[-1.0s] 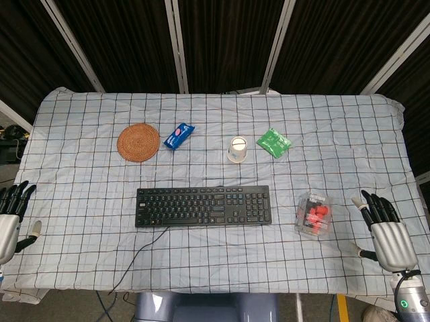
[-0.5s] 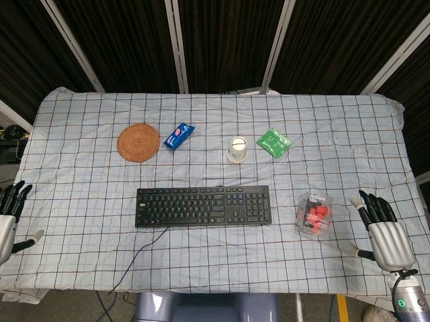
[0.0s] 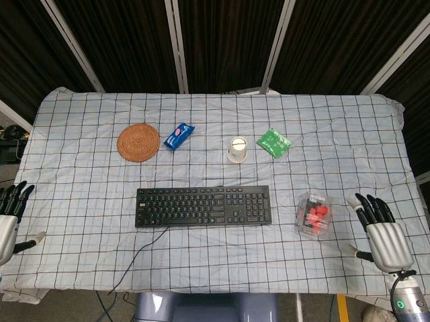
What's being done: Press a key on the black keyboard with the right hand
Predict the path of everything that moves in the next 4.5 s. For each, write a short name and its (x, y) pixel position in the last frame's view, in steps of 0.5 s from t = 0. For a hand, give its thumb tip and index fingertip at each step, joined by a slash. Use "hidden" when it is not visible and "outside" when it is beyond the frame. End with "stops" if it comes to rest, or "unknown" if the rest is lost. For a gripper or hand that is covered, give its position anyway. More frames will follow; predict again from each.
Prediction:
right robot hand: (347, 245)/(348, 199) (306, 240)/(306, 208) (263, 247)/(255, 217) (255, 239)/(250, 211) (258, 235)/(256, 210) (257, 232)/(254, 207) (257, 232)/(255, 208) (254, 230)/(252, 205) (256, 226)/(252, 193) (286, 234)/(282, 188)

